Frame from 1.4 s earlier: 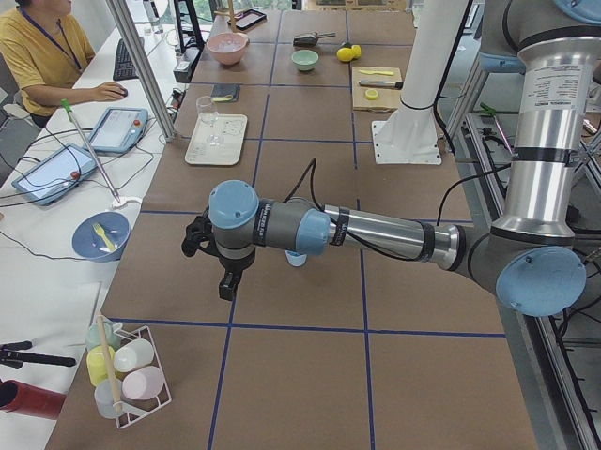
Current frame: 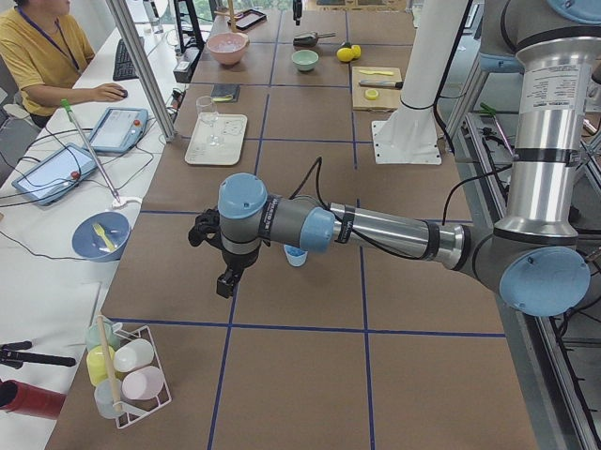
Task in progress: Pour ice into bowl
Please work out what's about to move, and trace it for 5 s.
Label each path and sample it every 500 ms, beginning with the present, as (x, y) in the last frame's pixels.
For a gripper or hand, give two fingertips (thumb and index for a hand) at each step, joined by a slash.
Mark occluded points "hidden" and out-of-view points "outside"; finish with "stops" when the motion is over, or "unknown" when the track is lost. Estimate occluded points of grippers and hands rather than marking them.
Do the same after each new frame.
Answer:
green bowl: (304, 60) (304, 60) (304, 60) (304, 60) (301, 70) (298, 86) (299, 118) (299, 136) (298, 143) stops
hand on the left: (116, 85)/(127, 91) (116, 85)/(127, 91) (116, 85)/(127, 91) (116, 85)/(127, 91) (116, 85)/(127, 91) (116, 85)/(127, 91) (116, 85)/(127, 91) (116, 85)/(127, 91) (116, 85)/(127, 91) (117, 79)/(127, 84) (121, 55)/(130, 56)
robot's left gripper: (230, 293)/(249, 265) (231, 292)/(250, 263) (233, 293)/(252, 265) (233, 293)/(252, 264) (235, 292)/(254, 264) (238, 291)/(258, 263) (242, 290)/(262, 262) (242, 280)/(263, 253) (243, 264)/(262, 237) (244, 251)/(262, 226) (258, 246)/(273, 224)
robot's right gripper: (298, 29)/(295, 24) (300, 50)/(299, 44) (302, 60)/(302, 53) (303, 61)/(302, 58) (299, 60)/(298, 60) (301, 88)/(301, 88) (308, 122)/(308, 122) (301, 139)/(301, 138) (302, 143)/(302, 143) (298, 127)/(303, 123) (296, 98)/(303, 94)

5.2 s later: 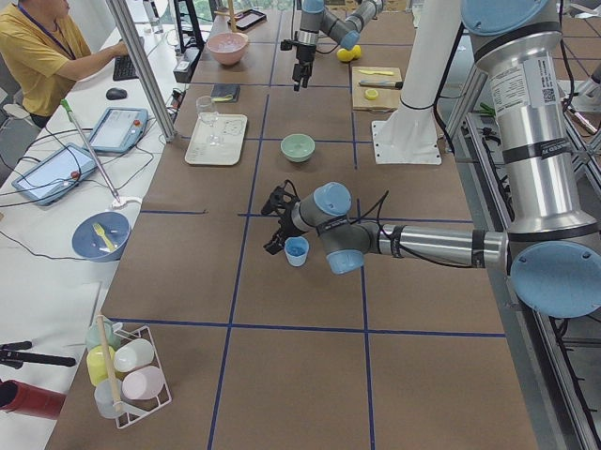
hand on the left: (122, 45)/(131, 43) (122, 45)/(131, 43) (123, 46)/(131, 43) (123, 46)/(131, 43) (119, 61)/(128, 60) (114, 77)/(124, 79) (115, 85)/(125, 89) (113, 81)/(123, 81) (112, 74)/(121, 68) (118, 70)/(128, 64) (121, 71)/(130, 67)
robot's left gripper: (267, 247)/(280, 225) (285, 249)/(294, 224) (292, 254)/(297, 229) (302, 257)/(306, 232) (308, 262)/(312, 238) (308, 263)/(311, 240) (307, 263)/(310, 240) (299, 263)/(301, 241) (291, 267)/(293, 245) stops

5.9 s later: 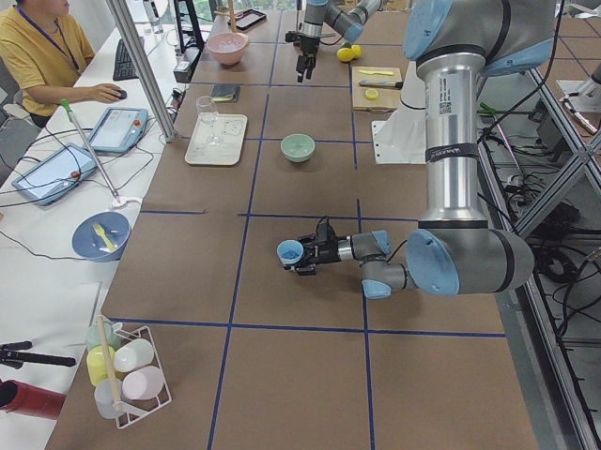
light blue cup: (290, 254) (281, 204) (281, 175) (281, 150) (283, 139) (285, 139) (287, 139) (288, 138) (290, 137) (291, 141) (291, 147)
hand on the left: (115, 86)/(125, 92) (115, 86)/(125, 92) (85, 56)/(94, 56) (51, 21)/(59, 16) (44, 14)/(52, 7) (55, 26)/(62, 17) (65, 37)/(73, 28) (68, 41)/(76, 32) stops
robot's left gripper: (284, 266)/(286, 249) (273, 216)/(278, 203) (269, 174)/(277, 164) (270, 145)/(279, 144) (277, 142)/(286, 148) (279, 131)/(286, 145) (280, 130)/(284, 147) (282, 133)/(285, 150) (284, 130)/(286, 148) (283, 129)/(286, 146) (282, 139)/(287, 150)
robot's right gripper: (300, 86)/(308, 83) (300, 84)/(308, 80) (302, 81)/(311, 77) (302, 77)/(311, 73) (302, 75)/(311, 71) (303, 74)/(311, 70) (304, 73)/(313, 69) (304, 73)/(313, 69) (303, 72)/(312, 68) stops

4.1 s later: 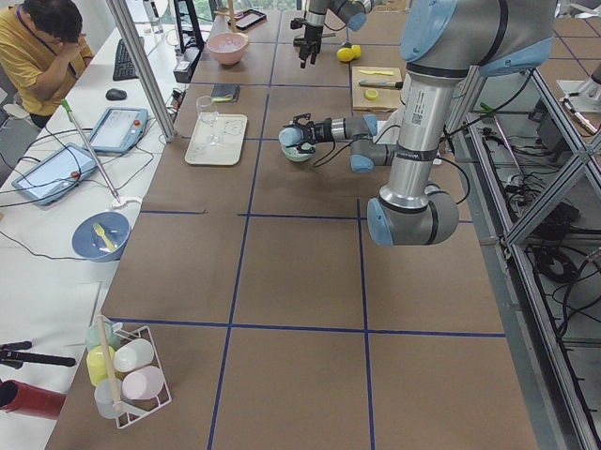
light blue cup: (290, 137) (291, 142) (292, 148) (292, 162) (293, 187) (293, 210) (292, 232) (291, 244) (292, 247) stops
robot's left gripper: (284, 128)/(286, 146) (282, 130)/(286, 146) (282, 142)/(288, 151) (285, 162)/(291, 159) (287, 194)/(290, 182) (287, 226)/(287, 210) (284, 251)/(284, 234) (284, 256)/(284, 239) (285, 259)/(285, 243) (286, 262)/(285, 245) (288, 264)/(288, 244)

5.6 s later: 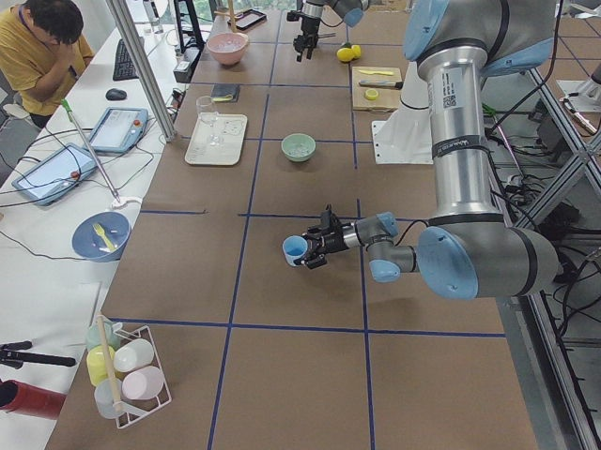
green bowl: (298, 147) (298, 147) (298, 147) (298, 147) (298, 147) (298, 147) (298, 147) (298, 147) (299, 134) (302, 113) (304, 92)
hand on the left: (66, 50)/(73, 42) (67, 50)/(74, 42) (69, 50)/(75, 41) (68, 50)/(74, 42) (66, 52)/(71, 45) (63, 53)/(68, 47) (66, 52)/(72, 45) (70, 51)/(76, 44) (67, 47)/(75, 40) (60, 43)/(69, 35) (55, 43)/(66, 36)
hand on the right: outside outside outside outside outside (72, 58)/(70, 50) (75, 57)/(74, 49) (77, 57)/(78, 47) (74, 54)/(74, 44) (67, 49)/(68, 40) (62, 46)/(62, 37)
robot's left gripper: (294, 262)/(296, 241) (306, 265)/(312, 246) (316, 251)/(326, 234) (314, 257)/(329, 243) (297, 273)/(318, 262) (276, 287)/(299, 274) (243, 279)/(265, 263) (240, 273)/(262, 255) stops
robot's right gripper: (299, 66)/(308, 63) (300, 65)/(309, 62) (299, 63)/(308, 61) (299, 65)/(308, 64) (306, 80)/(314, 78) (305, 106)/(313, 101) (295, 133)/(304, 127) (297, 146)/(305, 138) (302, 145)/(303, 144) (306, 119)/(307, 119) (308, 94)/(308, 94)

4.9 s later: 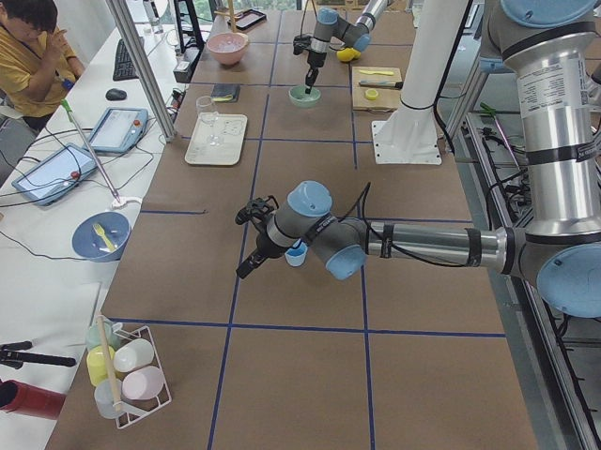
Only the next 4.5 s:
green bowl: (304, 96) (306, 63) (303, 58) (300, 58) (301, 65) stops
hand on the left: (54, 38)/(65, 30) (65, 73)/(74, 75) outside outside outside outside outside outside outside outside
robot's left gripper: (241, 275)/(262, 257) (241, 273)/(262, 253) (242, 271)/(262, 252) (242, 272)/(262, 252) (242, 272)/(262, 253) (241, 272)/(262, 253) (241, 272)/(262, 253) (242, 273)/(262, 253) (231, 273)/(248, 249) (251, 275)/(261, 245)
robot's right gripper: (308, 98)/(308, 98) (308, 63)/(308, 63) (304, 54)/(304, 53) (302, 60)/(302, 60) (303, 66)/(303, 65) (303, 68)/(303, 67) (301, 61)/(303, 58) (298, 36)/(302, 35) (297, 27)/(299, 24) (299, 17)/(298, 11)

